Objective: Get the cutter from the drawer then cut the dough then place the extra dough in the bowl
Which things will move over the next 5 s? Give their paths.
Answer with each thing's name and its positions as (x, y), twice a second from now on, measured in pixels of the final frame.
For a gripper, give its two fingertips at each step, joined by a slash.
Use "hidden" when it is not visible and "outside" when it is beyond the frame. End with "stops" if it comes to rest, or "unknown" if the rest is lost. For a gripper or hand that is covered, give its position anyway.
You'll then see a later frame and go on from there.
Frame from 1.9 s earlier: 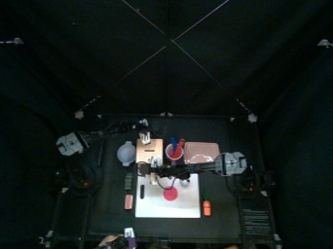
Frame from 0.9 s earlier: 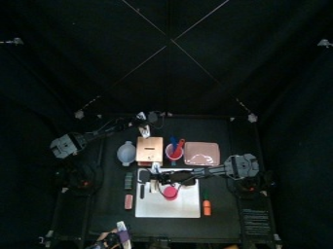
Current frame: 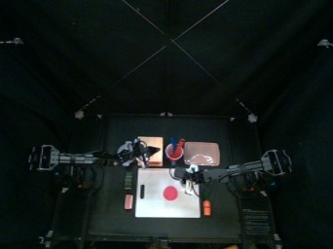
round metal cutter: (185, 182) (185, 182) (185, 182) (178, 183) (173, 187) (171, 191) stops
left gripper: (160, 149)/(160, 150) (156, 167)/(156, 168) (154, 175)/(154, 176) (150, 175)/(150, 176) (146, 173)/(146, 174) (143, 171)/(143, 172) (142, 169)/(142, 170) (141, 168)/(141, 169) (141, 168)/(141, 169) (142, 168)/(142, 169) (147, 171)/(147, 172)
right gripper: (180, 174)/(179, 185) (181, 175)/(180, 186) (182, 178)/(182, 185) (177, 180)/(178, 186) (172, 184)/(173, 190) (169, 187)/(171, 194) (169, 188)/(170, 194) (169, 189)/(170, 195) (168, 188)/(170, 195) (169, 187)/(170, 196) (172, 186)/(173, 199)

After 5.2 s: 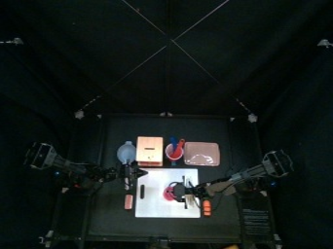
left gripper: (148, 172)/(148, 173) (156, 174)/(156, 177) (160, 184)/(160, 188) (166, 188)/(165, 192) (166, 186)/(164, 196) (167, 186)/(165, 196) (168, 185)/(166, 195) (169, 188)/(167, 195) (169, 190)/(167, 195) stops
right gripper: (173, 186)/(174, 200) (175, 182)/(176, 190) (174, 181)/(175, 189) (174, 186)/(175, 195) (173, 187)/(174, 197) (174, 189)/(174, 198) (174, 191)/(175, 200) (173, 192)/(174, 197) stops

